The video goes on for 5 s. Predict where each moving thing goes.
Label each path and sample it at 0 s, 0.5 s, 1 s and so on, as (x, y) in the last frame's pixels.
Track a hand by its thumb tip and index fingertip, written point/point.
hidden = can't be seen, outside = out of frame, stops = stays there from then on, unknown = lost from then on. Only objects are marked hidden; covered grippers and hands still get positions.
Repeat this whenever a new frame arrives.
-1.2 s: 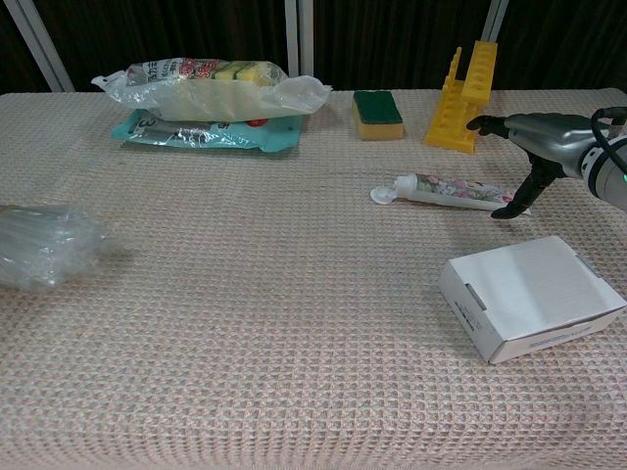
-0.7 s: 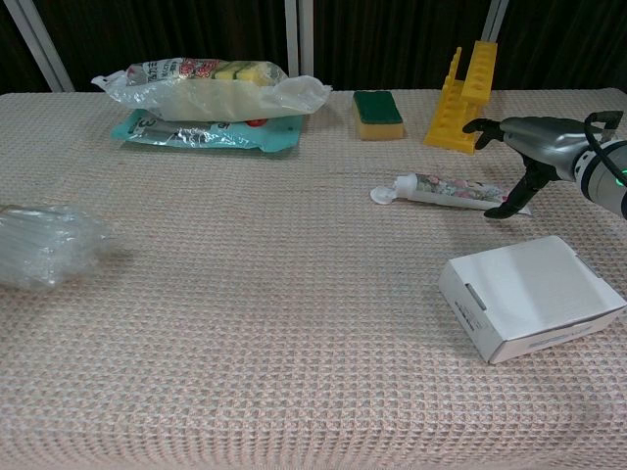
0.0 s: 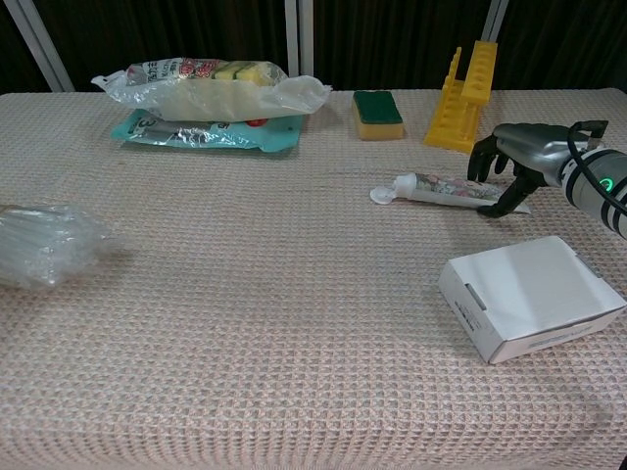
floral toothpaste tube: (454, 192) (453, 192) (451, 192) (448, 188) (445, 180) (427, 144) (392, 87) (340, 35) (328, 27) stops
left robot hand: outside outside outside outside outside outside outside outside (243, 1)/(233, 0) (272, 0)/(257, 0) outside
right robot hand: (479, 210)/(471, 177) (471, 211)/(463, 177) (465, 208)/(462, 179) (457, 201)/(458, 175) (451, 193)/(454, 166) (431, 159)/(438, 130) (397, 109)/(411, 75) (346, 67)/(373, 29) (322, 50)/(357, 22) stops

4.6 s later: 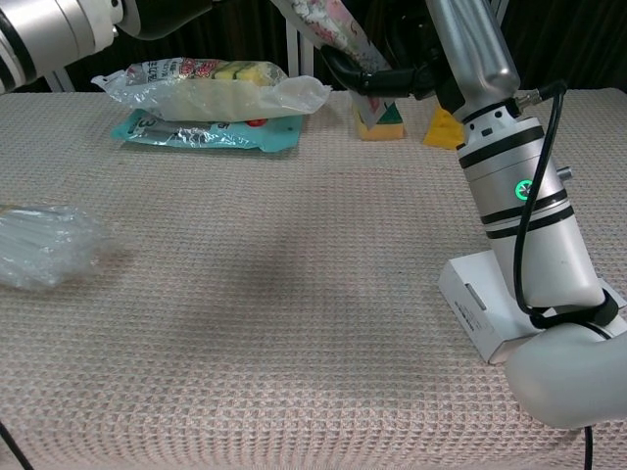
floral toothpaste tube: (330, 27) (331, 27) (321, 17) (328, 25) (328, 31) (323, 25) (332, 20) (340, 17) (379, 13) (473, 18) (514, 150)
right robot hand: (323, 48)/(359, 20) (324, 47)/(360, 20) (305, 34)/(345, 10) (312, 42)/(351, 16) (314, 49)/(352, 21) (309, 43)/(348, 15) (316, 35)/(354, 9) (324, 26)/(361, 5) (363, 14)/(399, 1) (460, 22)/(490, 0) outside

